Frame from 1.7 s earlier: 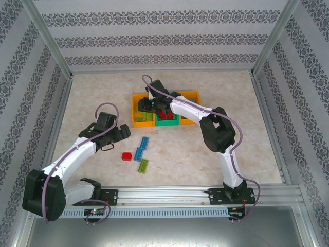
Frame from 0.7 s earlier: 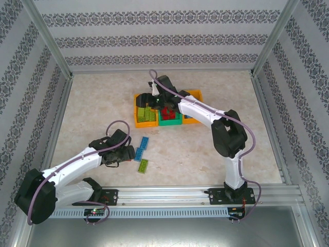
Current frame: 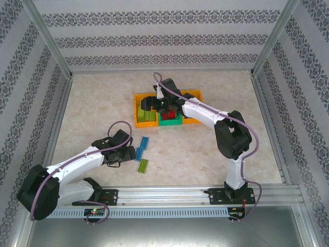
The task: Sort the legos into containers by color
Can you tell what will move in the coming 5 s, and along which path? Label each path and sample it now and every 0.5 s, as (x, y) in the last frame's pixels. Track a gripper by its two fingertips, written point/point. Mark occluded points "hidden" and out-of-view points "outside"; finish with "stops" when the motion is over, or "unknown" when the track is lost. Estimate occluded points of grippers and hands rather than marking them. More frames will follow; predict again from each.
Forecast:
robot's left gripper: (117, 158)/(132, 155) (118, 158)/(132, 154) (119, 158)/(130, 156) (122, 155)/(130, 154) (124, 151)/(131, 150) (150, 135)/(157, 136) (174, 115)/(181, 116) (165, 105)/(173, 105) (155, 103)/(173, 103) (121, 111)/(139, 107) (107, 116)/(125, 111)
robot's right gripper: (143, 106)/(154, 108) (144, 108)/(155, 110) (145, 108)/(156, 110) (146, 107)/(158, 109) (158, 109)/(170, 111) (188, 116)/(200, 121) (192, 125)/(204, 130) (193, 129)/(206, 133) (175, 140)/(189, 137) (149, 139)/(163, 139) (140, 142)/(153, 143)

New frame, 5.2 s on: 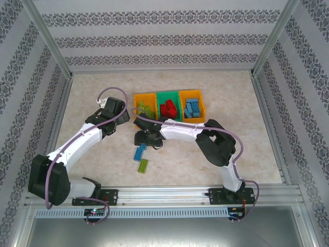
blue lego brick: (144, 143) (161, 135) (178, 128) (184, 119) (190, 111) stops
robot's left gripper: (104, 119)/(122, 113) (102, 122)/(120, 117) (104, 128)/(122, 123) (114, 136)/(132, 133) (123, 152)/(142, 151) (130, 166)/(150, 167) (137, 167)/(150, 168) (142, 167)/(147, 167) (144, 162)/(149, 163) (137, 132)/(142, 131) (143, 105)/(149, 104)
robot's right gripper: (139, 143)/(152, 144) (150, 141)/(155, 141) (175, 126)/(180, 126) (193, 104)/(198, 104) (191, 105)/(199, 105) (187, 106)/(197, 107) (185, 103)/(197, 104) (185, 104)/(198, 106) (183, 100)/(196, 102) (189, 103)/(204, 106) (194, 119)/(208, 123)

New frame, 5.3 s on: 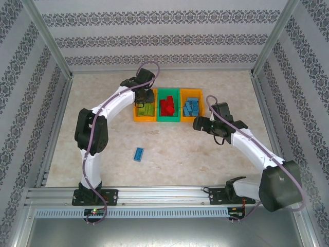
robot's left gripper: (144, 99)/(150, 99) (143, 98)/(151, 97) (139, 99)/(152, 99) (117, 105)/(135, 102) (100, 118)/(117, 111) (99, 121)/(116, 114) (98, 122)/(114, 114) (98, 122)/(114, 115) stops
robot's right gripper: (196, 124)/(211, 128) (198, 127)/(213, 131) (190, 132)/(205, 132) (148, 149)/(161, 138) (138, 162)/(145, 146) (135, 163)/(141, 148) (137, 161)/(141, 150) (144, 135)/(150, 126) (178, 106)/(189, 103) (187, 104)/(198, 105) (191, 103)/(209, 103)

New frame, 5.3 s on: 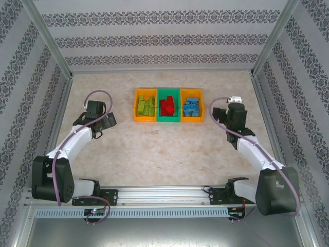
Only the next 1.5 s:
robot's left gripper: (92, 125)/(110, 120) (91, 121)/(109, 118) (95, 121)/(113, 119) (95, 118)/(112, 117)

